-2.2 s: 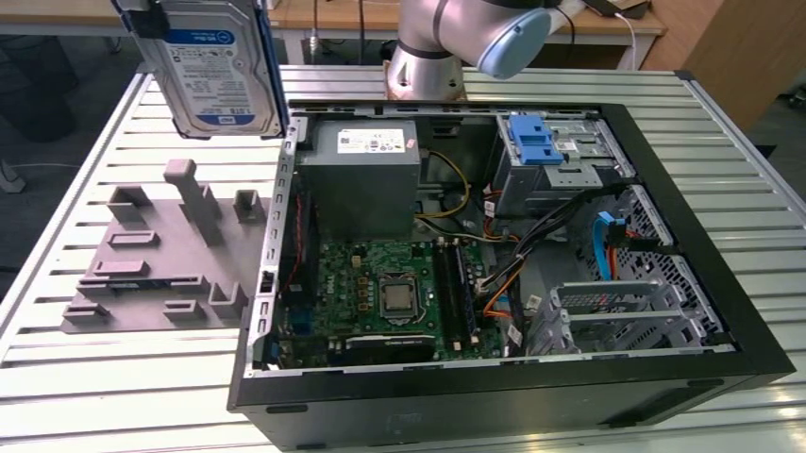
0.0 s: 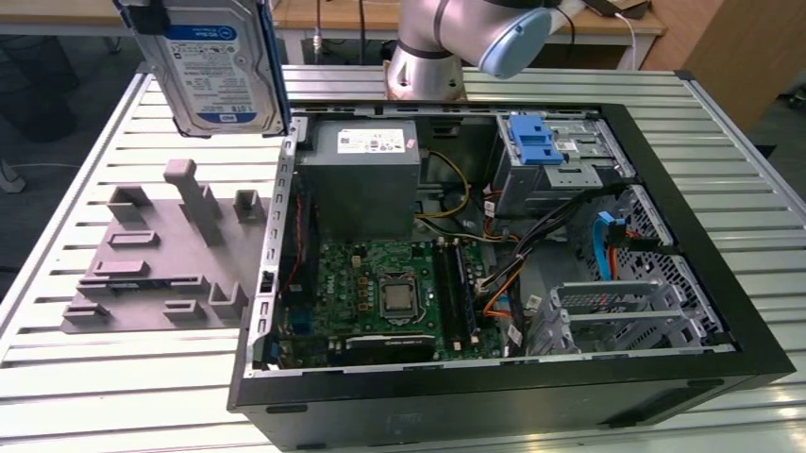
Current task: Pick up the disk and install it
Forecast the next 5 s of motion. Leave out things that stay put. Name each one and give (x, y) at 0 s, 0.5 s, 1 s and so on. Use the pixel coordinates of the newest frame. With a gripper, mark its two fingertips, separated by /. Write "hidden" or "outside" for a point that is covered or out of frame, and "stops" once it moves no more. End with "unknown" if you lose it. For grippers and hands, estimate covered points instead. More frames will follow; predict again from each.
hard disk in blue caddy: (214, 67) (216, 69) (221, 71) (228, 72) (236, 72) (244, 72) (251, 72) (259, 72) (267, 72) (275, 72) (282, 72)
gripper: (170, 21)/(161, 37) (169, 25)/(160, 42) (176, 26)/(167, 43) (184, 27)/(176, 43) (193, 27)/(185, 43) (201, 27)/(194, 43) (209, 27)/(202, 44) (218, 27)/(211, 44) (226, 27)/(220, 44) (234, 27)/(228, 44) (241, 27)/(236, 44)

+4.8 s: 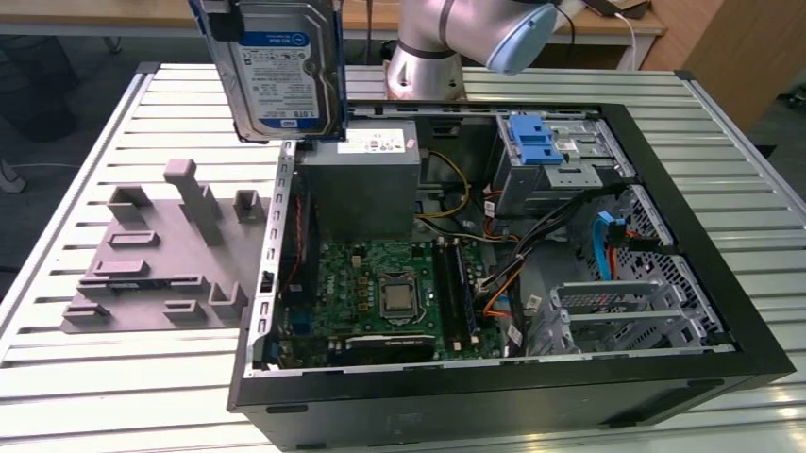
hard disk in blue caddy: (280, 72) (285, 72) (291, 72) (297, 72) (302, 72) (308, 72) (313, 73) (318, 73) (318, 73) (322, 73) (326, 73)
gripper: (239, 27)/(233, 44) (245, 27)/(240, 44) (251, 27)/(246, 44) (257, 27)/(252, 44) (263, 27)/(258, 44) (268, 28)/(264, 44) (273, 28)/(269, 44) (278, 28)/(274, 44) (278, 28)/(275, 44) (281, 28)/(278, 44) (287, 28)/(284, 44)

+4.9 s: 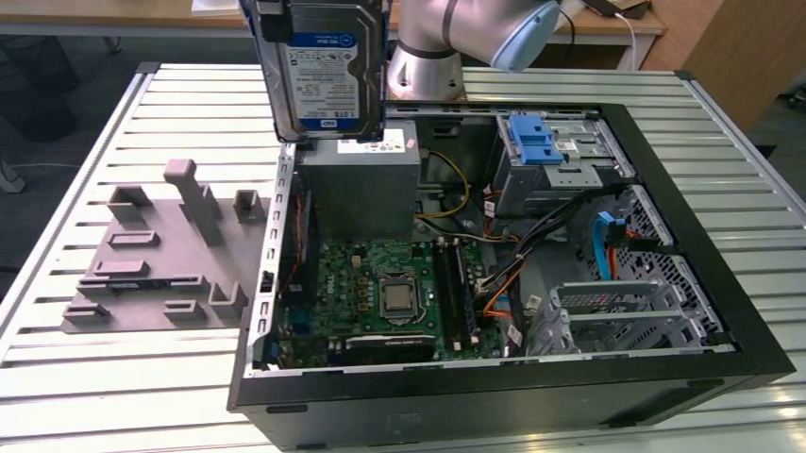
hard disk in blue caddy: (325, 73) (329, 73) (333, 73) (339, 73) (345, 73) (349, 73) (354, 73) (359, 73) (365, 73) (369, 73) (373, 73)
gripper: (286, 28)/(282, 44) (291, 28)/(287, 44) (295, 28)/(292, 44) (300, 28)/(297, 44) (305, 28)/(303, 44) (311, 28)/(309, 44) (316, 28)/(315, 44) (322, 28)/(320, 44) (327, 28)/(325, 45) (332, 28)/(331, 45) (337, 28)/(336, 45)

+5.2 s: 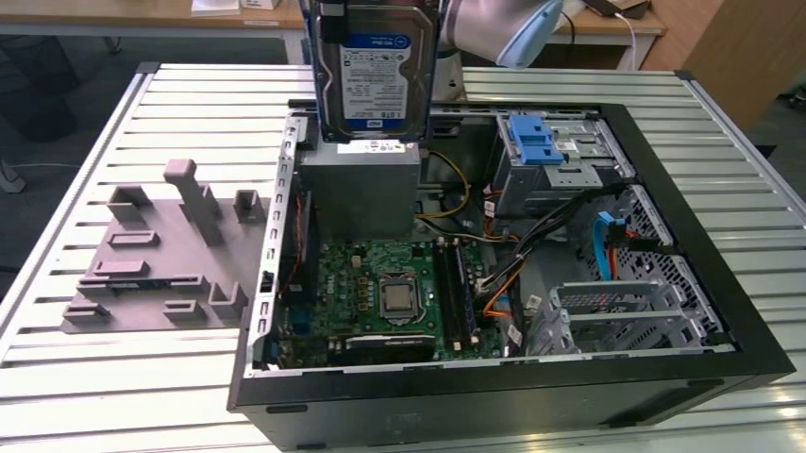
hard disk in blue caddy: (375, 73) (380, 73) (384, 74) (387, 74) (388, 75) (388, 76) (389, 79) (392, 81) (398, 81) (404, 81) (409, 81)
gripper: (338, 28)/(337, 45) (343, 28)/(342, 45) (347, 28)/(347, 45) (351, 28)/(351, 45) (351, 28)/(351, 45) (352, 30)/(351, 46) (352, 33)/(351, 50) (354, 34)/(353, 51) (360, 34)/(360, 51) (366, 34)/(366, 51) (372, 34)/(372, 51)

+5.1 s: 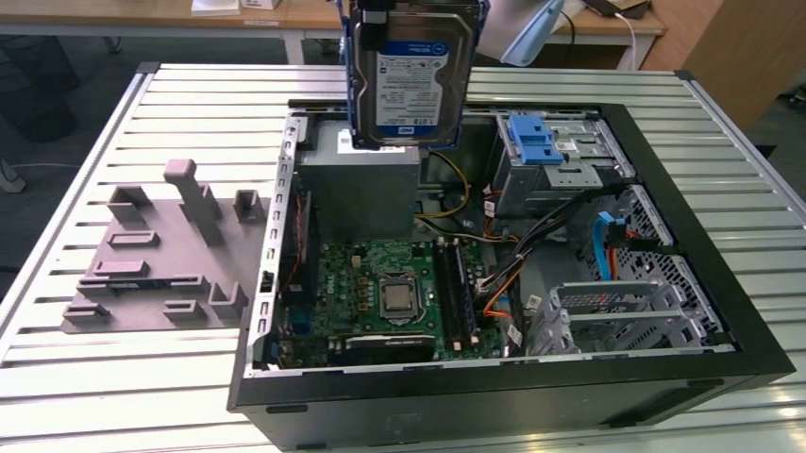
hard disk in blue caddy: (411, 81) (415, 81) (420, 81) (426, 81) (431, 81) (436, 82) (438, 84) (439, 86) stops
gripper: (373, 34)/(374, 51) (378, 34)/(379, 51) (383, 34)/(384, 51) (388, 34)/(389, 51) (392, 35)/(394, 51) (400, 35)/(402, 52) (403, 38)/(406, 55) stops

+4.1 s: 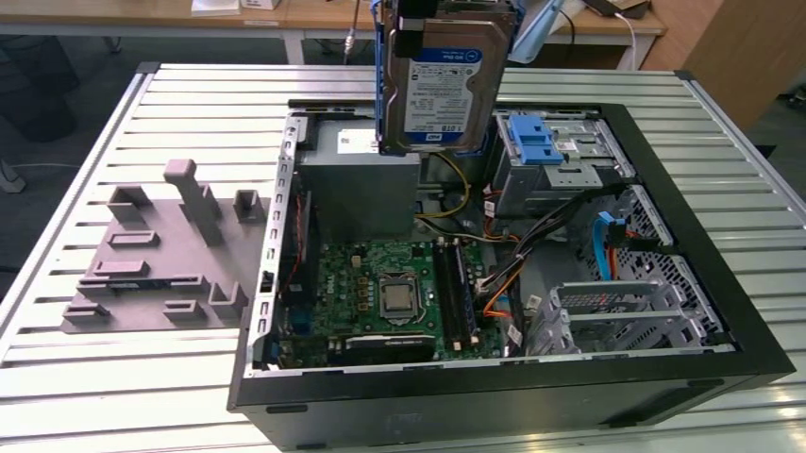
hard disk in blue caddy: (441, 88) (441, 90) (442, 91) (442, 93) (443, 97) (444, 101) (446, 106) (447, 110) (448, 114) (449, 119) (450, 124)
gripper: (405, 40)/(407, 57) (405, 41)/(407, 58) (405, 42)/(407, 59) (405, 44)/(408, 62) (406, 48)/(408, 66) (407, 52)/(409, 70) (407, 56)/(410, 75) (408, 60)/(410, 79) (409, 64)/(411, 84) (409, 69)/(412, 89) (410, 73)/(413, 94)

